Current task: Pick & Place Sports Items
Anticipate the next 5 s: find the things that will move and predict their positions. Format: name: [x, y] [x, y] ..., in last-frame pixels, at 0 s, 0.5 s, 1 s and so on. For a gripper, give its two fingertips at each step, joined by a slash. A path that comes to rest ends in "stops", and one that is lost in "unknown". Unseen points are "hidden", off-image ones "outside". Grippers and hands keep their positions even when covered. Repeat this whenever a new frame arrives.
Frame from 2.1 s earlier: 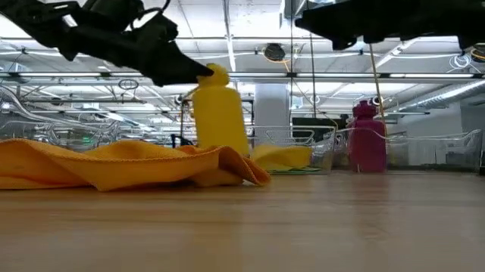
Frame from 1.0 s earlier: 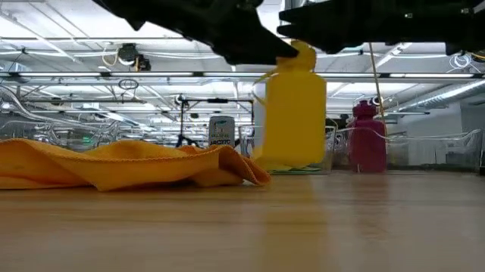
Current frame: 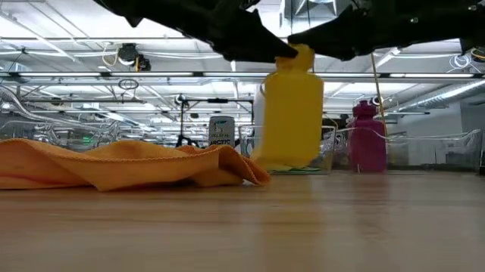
yellow water bottle: [291, 110] [292, 110] [297, 109] [316, 102] [336, 95] [359, 97] [385, 104] [411, 111] [420, 124] [417, 128] [413, 136]
left gripper: [297, 53]/[289, 60] [297, 53]/[289, 60] [296, 52]/[288, 60] [289, 43]/[282, 55] [282, 34]/[275, 50] [279, 31]/[273, 49] stops
right gripper: [289, 42]/[288, 37] [289, 43]/[287, 39] [293, 43]/[290, 40] [312, 41]/[309, 37] [331, 39]/[328, 35] [353, 44]/[351, 41] [376, 55]/[377, 53] [398, 66]/[403, 65] [406, 81]/[413, 80] [404, 85]/[410, 84] [400, 85]/[414, 83]

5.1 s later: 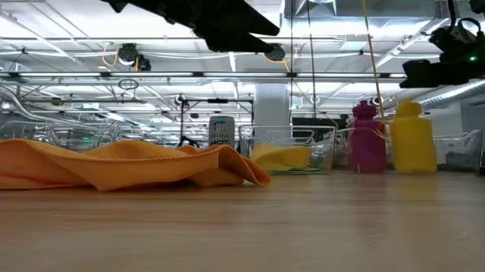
left gripper: [279, 32]/[273, 49] [280, 31]/[274, 49] [283, 27]/[278, 47] [302, 9]/[299, 36] [322, 0]/[329, 17] [272, 0]/[271, 7] [248, 5]/[245, 8] [224, 29]/[218, 34] [44, 2]/[39, 8] outside outside
right gripper: [399, 85]/[415, 82] [383, 62]/[402, 60] [390, 39]/[380, 31] [390, 39]/[380, 30] [390, 39]/[380, 29] [390, 39]/[380, 29] [389, 40]/[380, 29] [389, 41]/[380, 29] [377, 2]/[375, 0] outside outside

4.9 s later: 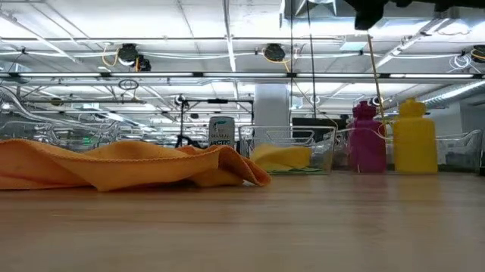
blue ring band: hidden hidden hidden hidden hidden hidden hidden [89, 41] [80, 116] hidden hidden
clear plastic bin: [42, 138] [57, 139] stops
left gripper: outside outside outside outside outside outside outside [92, 40]/[87, 41] [78, 118]/[74, 118] [69, 135]/[63, 135] [68, 91]/[63, 90]

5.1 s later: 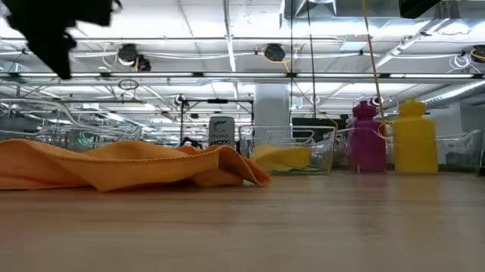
small orange item: hidden hidden hidden hidden hidden hidden hidden hidden [29, 29] [82, 66] [62, 122]
left gripper: [68, 79]/[64, 78] outside outside outside outside outside outside outside [3, 15]/[0, 18] [64, 55]/[60, 57] [49, 113]/[44, 113]

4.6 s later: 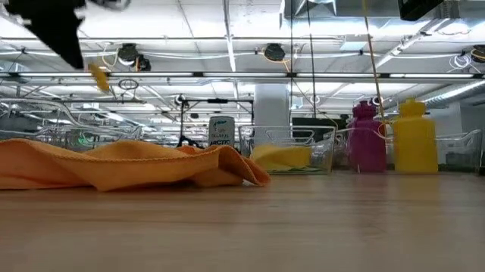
small orange item: [99, 77] [52, 134] hidden hidden hidden hidden hidden hidden hidden hidden hidden
left gripper: [83, 67]/[78, 69] [40, 124]/[36, 124] [43, 129]/[47, 123] [99, 53]/[93, 57] outside outside outside outside outside outside outside

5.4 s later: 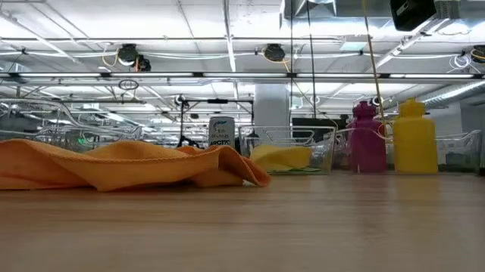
purple band: hidden hidden hidden [26, 39] [35, 103] [36, 136] hidden hidden hidden hidden hidden
left gripper: outside outside outside [44, 32]/[37, 36] [53, 101]/[47, 102] [47, 134]/[43, 133] [42, 108]/[36, 107] outside outside outside outside

